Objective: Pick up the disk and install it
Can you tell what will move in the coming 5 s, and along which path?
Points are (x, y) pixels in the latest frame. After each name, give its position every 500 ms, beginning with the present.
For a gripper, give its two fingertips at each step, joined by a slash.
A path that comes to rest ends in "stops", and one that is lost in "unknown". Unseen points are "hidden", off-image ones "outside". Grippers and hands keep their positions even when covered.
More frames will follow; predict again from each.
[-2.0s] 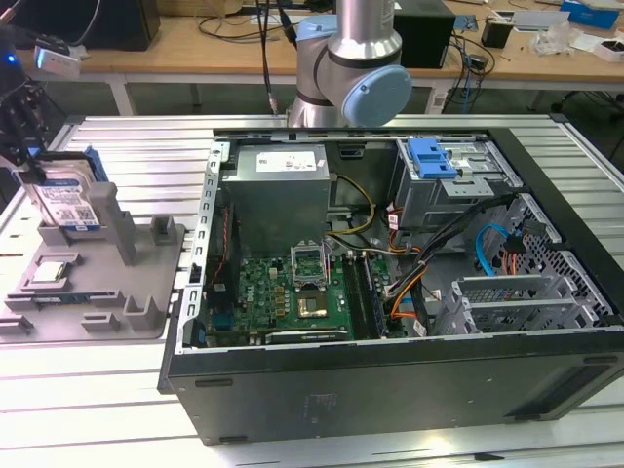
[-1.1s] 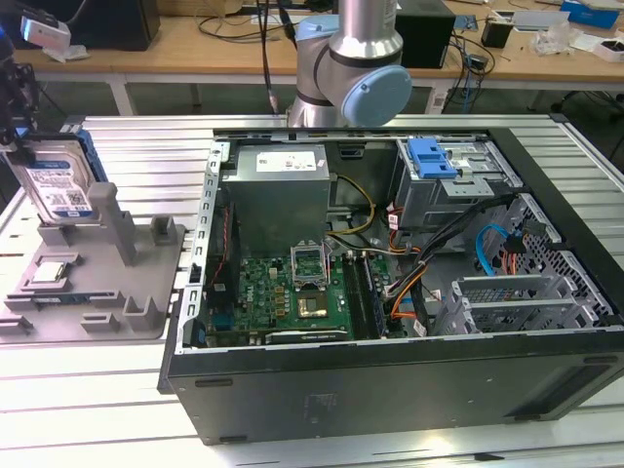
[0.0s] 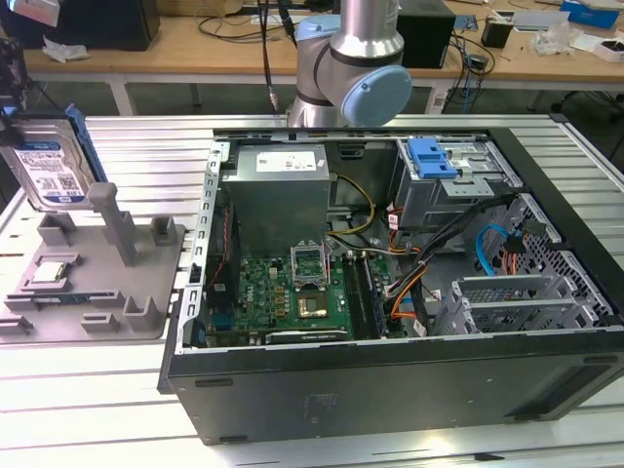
hard disk in blue caddy: (51, 162) (40, 136) (31, 116) (23, 98) (17, 86) (17, 86) (22, 86) (30, 86) (43, 86) (56, 86) (69, 86)
gripper: (24, 132)/(14, 144) (10, 106)/outside outside outside outside outside outside outside (16, 50)/(3, 60) (27, 49)/(14, 60) (40, 51)/(28, 61)

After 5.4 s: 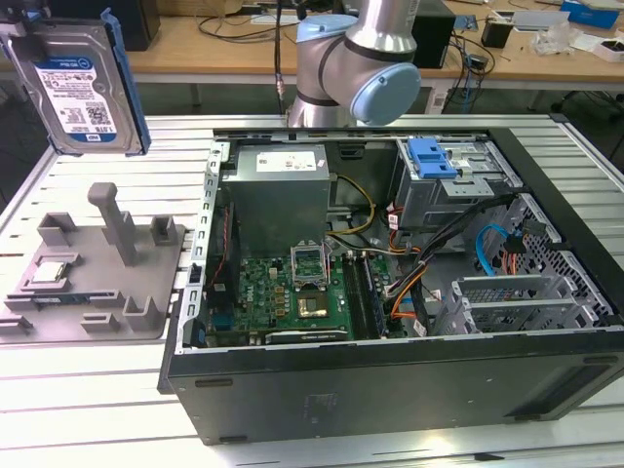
hard disk in blue caddy: (80, 86) (98, 88) (117, 91) (135, 94) (153, 97) (195, 100) (238, 103) (274, 106) (303, 109) (339, 113) (368, 117)
gripper: (52, 52)/(41, 62) (62, 55)/(51, 65) (77, 58)/(66, 69) (108, 60)/(99, 71) (132, 62)/(124, 73) (172, 65)/(166, 76) (218, 68)/(215, 80) (257, 71)/(256, 83) (288, 74)/(288, 86) (316, 77)/(317, 89) (348, 81)/(351, 94)

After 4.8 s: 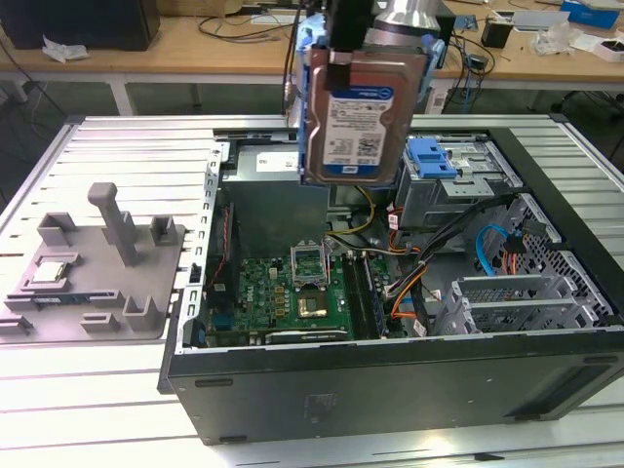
hard disk in blue caddy: (360, 116) (382, 120) (417, 125) (429, 126) (431, 127) (432, 127) (435, 126) (439, 128) (444, 133) (448, 142) (459, 152)
gripper: (339, 80)/(341, 93) (366, 84)/(370, 97) (399, 89)/(405, 103) (409, 90)/(416, 104) (409, 90)/(416, 104) (409, 90)/(416, 104) (412, 91)/(419, 104) (417, 94)/(424, 108) (419, 97)/(427, 113) (425, 107)/(432, 124) (432, 118)/(441, 137)

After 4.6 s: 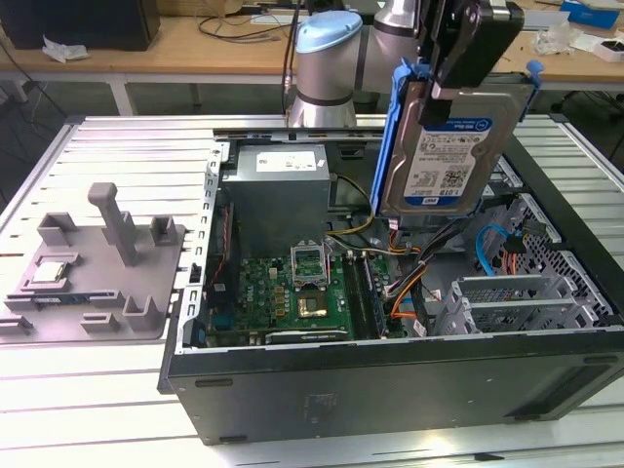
hard disk in blue caddy: (449, 144) (461, 153) (474, 163) (490, 173) (507, 182) (526, 187) (546, 193) (562, 197) (570, 199) stops
gripper: (426, 109)/(434, 127) (438, 119)/(447, 138) (446, 126)/(456, 145) (458, 136)/(468, 156) (482, 142)/(494, 163) (502, 147)/(515, 168) (519, 151)/(534, 174) (544, 157)/(561, 180) (552, 158)/(569, 181) stops

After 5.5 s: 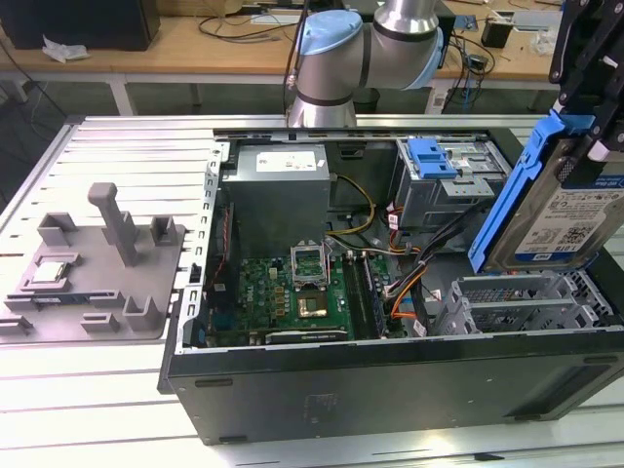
hard disk in blue caddy: (573, 201) (573, 201) (573, 202) (573, 204) (572, 206) (571, 208) (570, 210) (569, 212) (568, 215) stops
gripper: (554, 160)/(571, 183) (554, 160)/(572, 184) (553, 161)/(571, 185) (552, 163)/(570, 186) (551, 165)/(568, 188) (550, 167)/(567, 191) (549, 169)/(566, 193) (548, 172)/(564, 195) (546, 174)/(563, 197) stops

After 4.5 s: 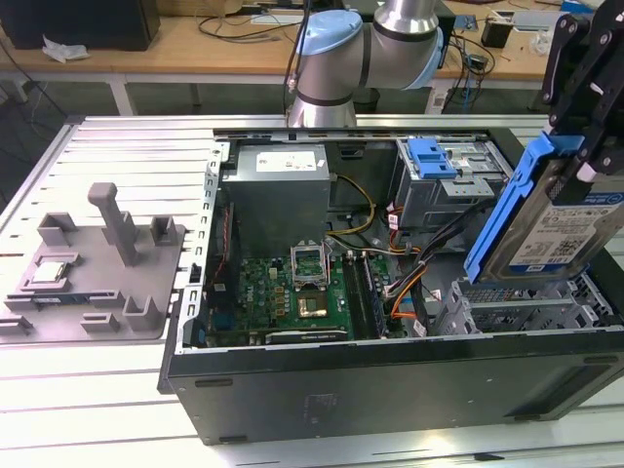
hard disk in blue caddy: (566, 216) (565, 219) (564, 221) (563, 223) (561, 226) (560, 229) (559, 231) (558, 233) (556, 236) (554, 239) (553, 241)
gripper: (545, 176)/(561, 199) (544, 178)/(561, 201) (543, 180)/(559, 203) (541, 184)/(557, 207) (540, 186)/(556, 209) (539, 190)/(554, 213) (538, 192)/(553, 215) (537, 194)/(553, 217) (536, 196)/(551, 220) (534, 200)/(549, 223) (532, 202)/(547, 226)

